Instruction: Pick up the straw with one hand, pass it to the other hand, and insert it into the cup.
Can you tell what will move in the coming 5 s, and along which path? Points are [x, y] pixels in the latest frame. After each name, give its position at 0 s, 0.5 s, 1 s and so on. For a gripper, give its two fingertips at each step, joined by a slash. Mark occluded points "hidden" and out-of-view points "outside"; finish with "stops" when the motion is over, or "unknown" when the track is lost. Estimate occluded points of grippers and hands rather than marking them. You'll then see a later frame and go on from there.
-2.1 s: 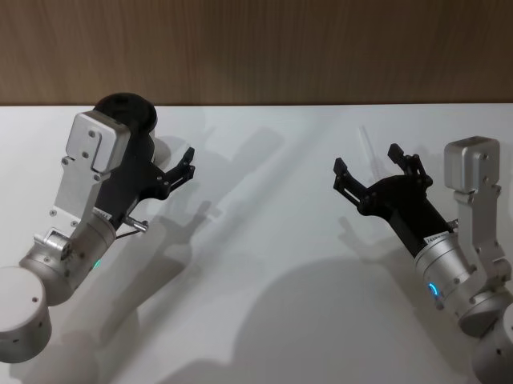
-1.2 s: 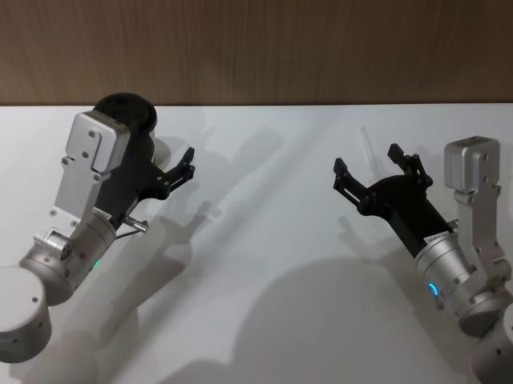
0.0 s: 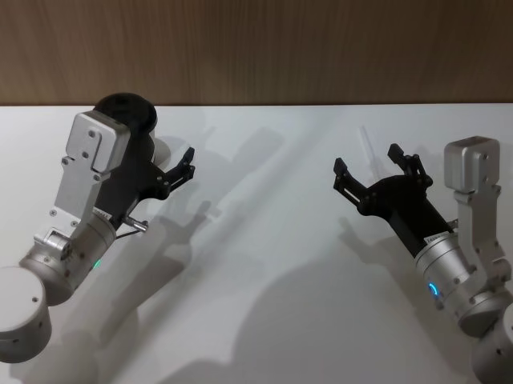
robot's right gripper: [340, 162]/[393, 147] [349, 167]/[402, 153] [359, 174]/[412, 162] [354, 183]/[406, 173] [354, 193]/[405, 184] [355, 197]/[405, 189] [358, 202]/[407, 194] [358, 205]/[407, 196] [358, 210]/[406, 199] [361, 210]/[400, 201] [364, 211]/[398, 202]

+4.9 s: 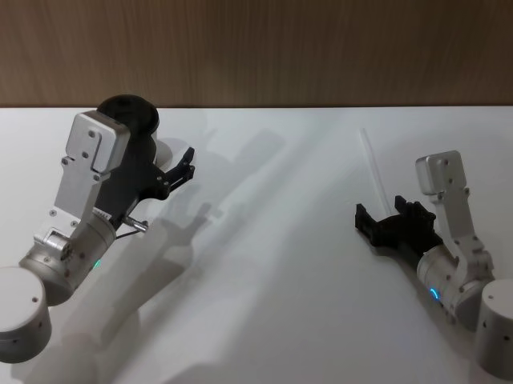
white straw: [378, 178] [378, 178] [378, 178] [378, 179] [378, 179] [377, 179] [374, 179] [366, 178] [366, 175] [364, 156] [353, 116]
robot's right gripper: [363, 211]/[399, 202] [365, 211]/[397, 203] [368, 211]/[394, 204] [370, 211]/[392, 206] [373, 211]/[390, 207] [376, 211]/[388, 208] [378, 211]/[387, 209] [380, 211]/[385, 210] [382, 209]/[384, 209] [383, 188]/[385, 187] [375, 149]/[378, 148]

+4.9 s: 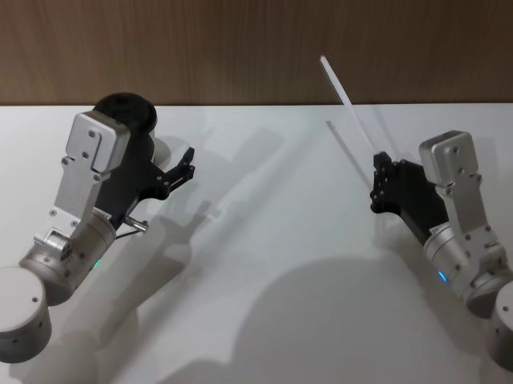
white straw: [358, 118] [331, 107] [310, 101] [294, 99] [291, 98] stops
robot's left gripper: [136, 123]/[189, 151] [136, 123]/[189, 151] [136, 123]/[189, 151] [138, 121]/[192, 148] [149, 116]/[201, 137] [167, 106]/[214, 117] [201, 93]/[239, 94] [241, 87]/[269, 76] [259, 90]/[284, 72] [273, 92]/[299, 71] [280, 87]/[301, 67]
robot's right gripper: [379, 156]/[381, 155] [357, 143]/[359, 141] [336, 143]/[338, 142] [327, 142]/[329, 140] stops

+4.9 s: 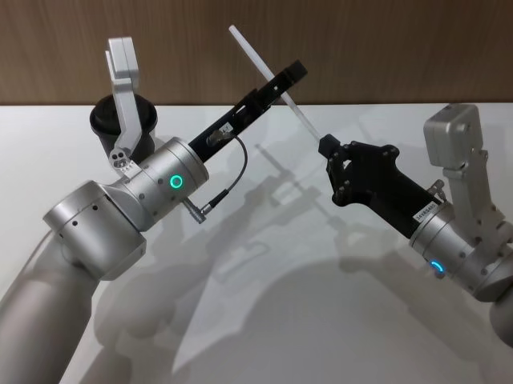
white straw: [289, 98] [288, 95] [287, 93] [286, 92] [279, 90] [260, 80] [232, 58] [195, 30] [148, 10] [101, 2] [87, 6]
robot's left gripper: [278, 89]/[302, 67] [285, 82]/[297, 71] [287, 80]/[289, 78] [287, 79]/[288, 78] [282, 79]/[283, 79] [264, 71]/[265, 71] [235, 47]/[237, 48] [196, 17]/[199, 18] outside outside outside
robot's right gripper: [324, 141]/[326, 140] [324, 141]/[326, 140] [324, 141]/[326, 140] [316, 143]/[329, 134] [304, 150]/[338, 126] [298, 155]/[346, 123] stops

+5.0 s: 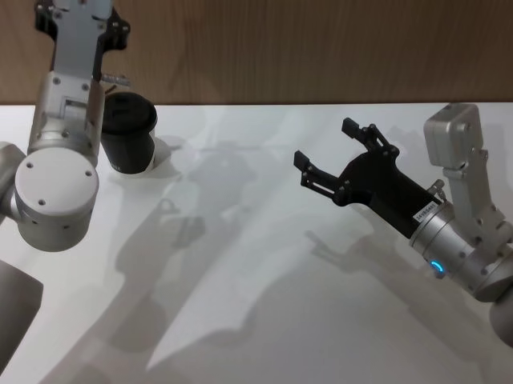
white straw: [87, 6] [100, 18] [112, 20] [119, 28] [125, 37] [136, 47] [130, 79] [128, 87] stops
robot's left gripper: outside [100, 4]/[103, 4] [112, 4]/[115, 5] [116, 13]/[119, 14] [127, 22]/[130, 23] [127, 25]/[143, 29] [114, 22]/[158, 33] [116, 30]/[175, 48] [132, 51]/[190, 74] [139, 59]/[196, 83] [149, 70]/[205, 94]
robot's right gripper: [298, 155]/[346, 123] [298, 155]/[346, 123] [298, 155]/[346, 123] [298, 155]/[346, 123] [298, 155]/[346, 123] [298, 155]/[346, 123] [298, 155]/[346, 123] [302, 138]/[351, 113] [313, 103]/[363, 94] [304, 106]/[354, 103] [302, 97]/[353, 93]

